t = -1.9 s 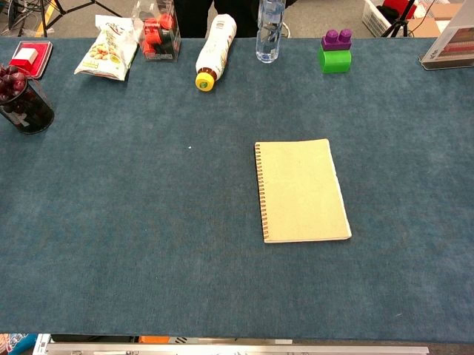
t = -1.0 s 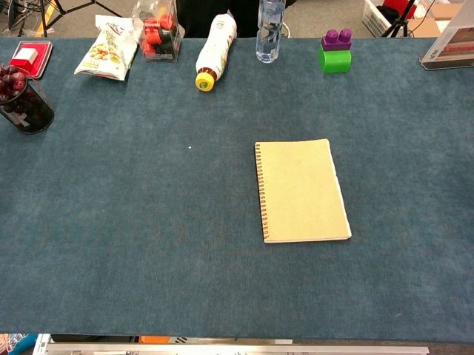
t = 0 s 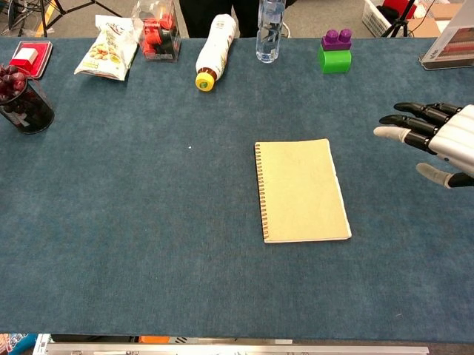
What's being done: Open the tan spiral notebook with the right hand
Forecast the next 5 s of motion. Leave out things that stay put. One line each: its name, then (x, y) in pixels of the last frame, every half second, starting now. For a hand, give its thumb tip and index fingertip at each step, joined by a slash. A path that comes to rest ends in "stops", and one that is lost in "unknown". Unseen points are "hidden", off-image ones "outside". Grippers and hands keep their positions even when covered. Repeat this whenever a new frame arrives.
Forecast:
tan spiral notebook: (300, 191) (300, 191) (300, 191) (300, 191) (300, 191) (300, 191) (300, 191) (300, 191) (301, 191) (312, 190) (314, 190)
white and black robot hand: (418, 167)/(375, 132) (391, 176)/(347, 147) (372, 171)/(322, 154) (356, 167)/(305, 160) (340, 172)/(291, 169) (320, 177)/(273, 176) (302, 182)/(257, 181) (296, 186)/(250, 185) (298, 188)/(252, 187) (314, 185)/(267, 184) (321, 184)/(273, 183)

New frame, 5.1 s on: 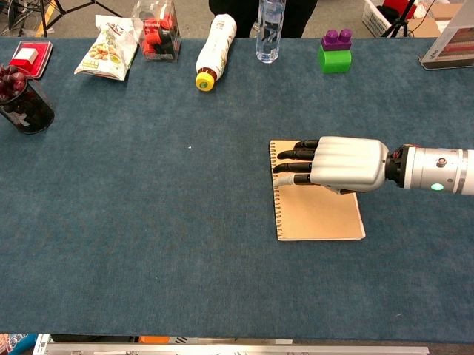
tan spiral notebook: (314, 190) (318, 189) (328, 188) (328, 188) (328, 188) (349, 190) (377, 194) stops
white and black robot hand: (322, 184)/(274, 183) (322, 189)/(276, 188) (358, 183)/(310, 180) (347, 180)/(298, 177) (333, 187)/(285, 184) (353, 188)/(306, 185) (384, 193)/(335, 189) (378, 165)/(327, 154) (435, 182)/(375, 141) (451, 193)/(394, 157) (452, 194)/(401, 172)

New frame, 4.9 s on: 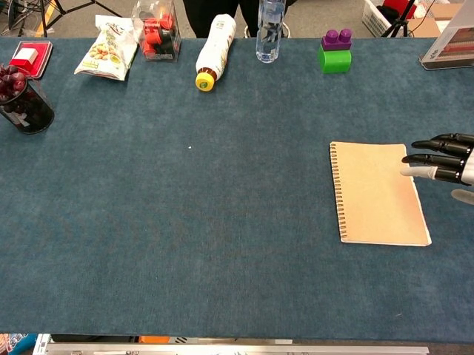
tan spiral notebook: (377, 194) (377, 194) (377, 194) (377, 194) (377, 194) (377, 194) (377, 194) (372, 193) (359, 188) (353, 185) (350, 184)
white and black robot hand: (453, 194)/(401, 172) (450, 194)/(399, 173) (443, 200)/(392, 180) (450, 209)/(387, 177) (439, 207)/(376, 174) (429, 210)/(368, 177) (423, 208)/(363, 176) (414, 206)/(356, 175) (400, 202)/(348, 174) (392, 196)/(346, 171) (388, 193)/(351, 178)

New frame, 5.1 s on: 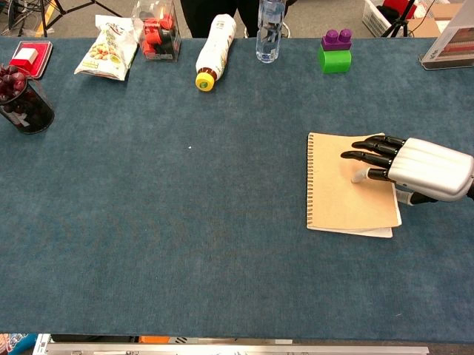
tan spiral notebook: (350, 184) (357, 185) (389, 189) (417, 200) (413, 200) (411, 201) (385, 204) (374, 205) stops
white and black robot hand: (388, 193)/(353, 180) (395, 191)/(364, 182) (429, 187)/(401, 180) (451, 190)/(430, 188) (429, 185)/(407, 183) (393, 173)/(353, 160) (363, 166)/(324, 146) (338, 159)/(299, 133) (336, 158)/(298, 129) (424, 135)/(386, 93) outside

